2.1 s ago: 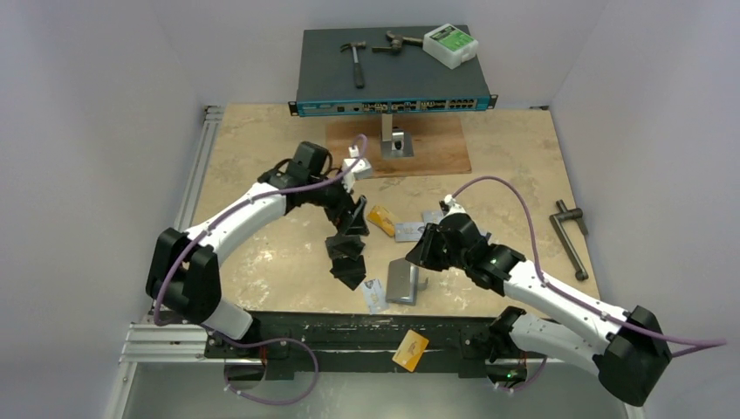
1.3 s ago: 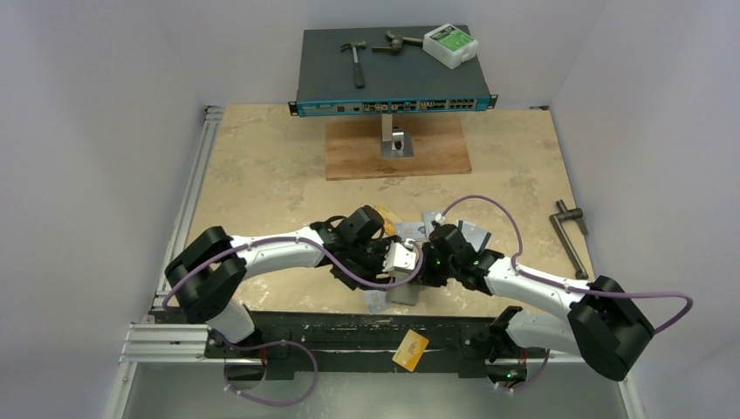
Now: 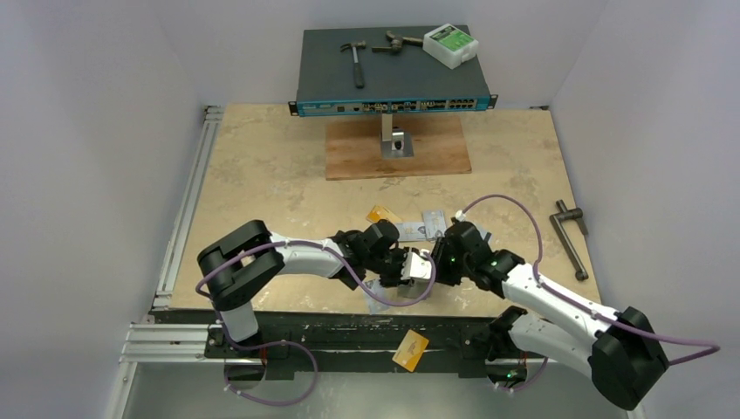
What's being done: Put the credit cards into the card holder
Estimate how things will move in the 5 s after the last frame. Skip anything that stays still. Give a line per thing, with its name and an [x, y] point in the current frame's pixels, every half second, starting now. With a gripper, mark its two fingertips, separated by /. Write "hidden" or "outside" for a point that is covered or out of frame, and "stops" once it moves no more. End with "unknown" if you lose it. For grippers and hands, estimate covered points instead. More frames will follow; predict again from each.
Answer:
robot's right gripper: [420, 273]/[427, 276] [433, 267]/[445, 271] [435, 269]/[447, 271] [438, 269]/[442, 270] [440, 271]/[444, 272] [442, 269]/[443, 269] [429, 268]/[430, 268] [426, 268]/[428, 268] [424, 268]/[425, 268] stops

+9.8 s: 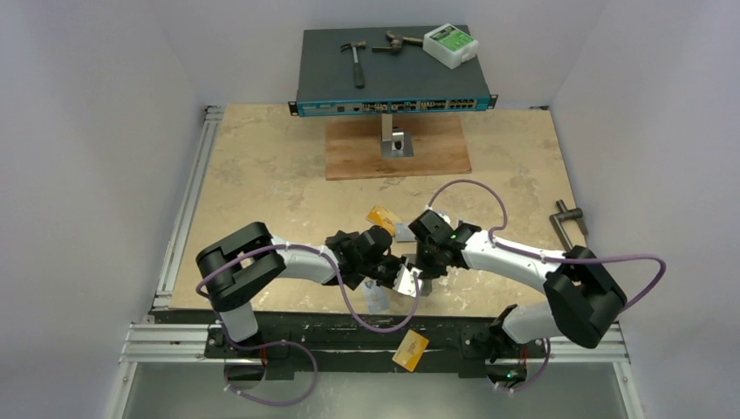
robot's right gripper: [419, 277]/[420, 277] [415, 280]/[416, 280] [411, 274]/[421, 277] [411, 266]/[421, 269] [422, 269]/[435, 270] stops

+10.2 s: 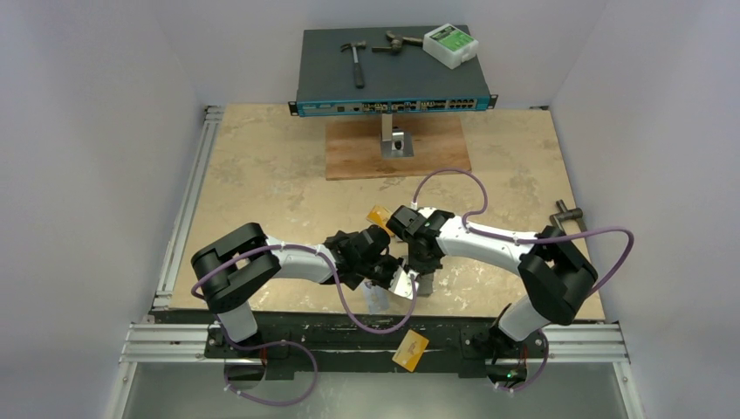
grey card holder: [416, 275] [416, 275] [416, 275] [416, 275] [416, 275] [416, 275] [416, 275] [404, 275] [361, 271] stops
silver credit card: [375, 295] [375, 295] [375, 295] [375, 295] [375, 295] [375, 295] [375, 295] [372, 297] [358, 307] stops
robot's left gripper: [409, 279]/[407, 284] [409, 279]/[407, 284] [409, 279]/[407, 284] [409, 279]/[407, 284] [409, 280]/[407, 285] [390, 291]/[387, 296] [349, 253]/[348, 259] [291, 204]/[294, 210] [268, 199]/[285, 210] [267, 197]/[288, 204] [265, 190]/[289, 199]
robot's right gripper: [421, 272]/[422, 272] [421, 273]/[422, 273] [422, 275]/[423, 275] [422, 277]/[423, 277] [421, 278]/[423, 277] [418, 278]/[424, 277] [418, 277]/[427, 274] [399, 271]/[420, 266] [413, 174]/[448, 180] [478, 186]/[512, 196] [484, 180]/[516, 190]

